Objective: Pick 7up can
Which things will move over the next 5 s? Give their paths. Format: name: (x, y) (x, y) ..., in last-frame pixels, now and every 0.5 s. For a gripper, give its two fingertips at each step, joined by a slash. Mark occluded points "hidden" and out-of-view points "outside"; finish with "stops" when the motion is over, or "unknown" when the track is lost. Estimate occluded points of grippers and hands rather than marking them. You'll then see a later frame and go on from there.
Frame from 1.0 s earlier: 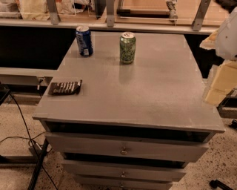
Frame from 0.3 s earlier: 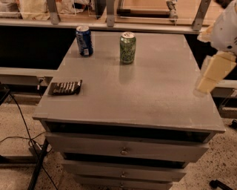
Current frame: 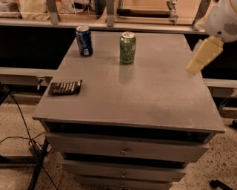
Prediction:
robot gripper: (188, 75)/(188, 65) (171, 46)/(173, 38) (150, 28)/(154, 22) (146, 24)/(150, 18) (139, 24)/(145, 17) (126, 22)/(132, 16) (113, 20)/(120, 14) (115, 27)/(122, 21) (115, 39)/(121, 33) (112, 45)/(121, 39) (111, 50)/(121, 43)

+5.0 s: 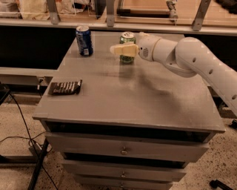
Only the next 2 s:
green 7up can: (128, 48) (126, 48) (124, 49) (122, 40) (121, 23)
robot gripper: (111, 50)/(121, 43) (113, 45)/(121, 39) (115, 43)/(120, 38) (113, 33)/(119, 28) (113, 13)/(118, 9)

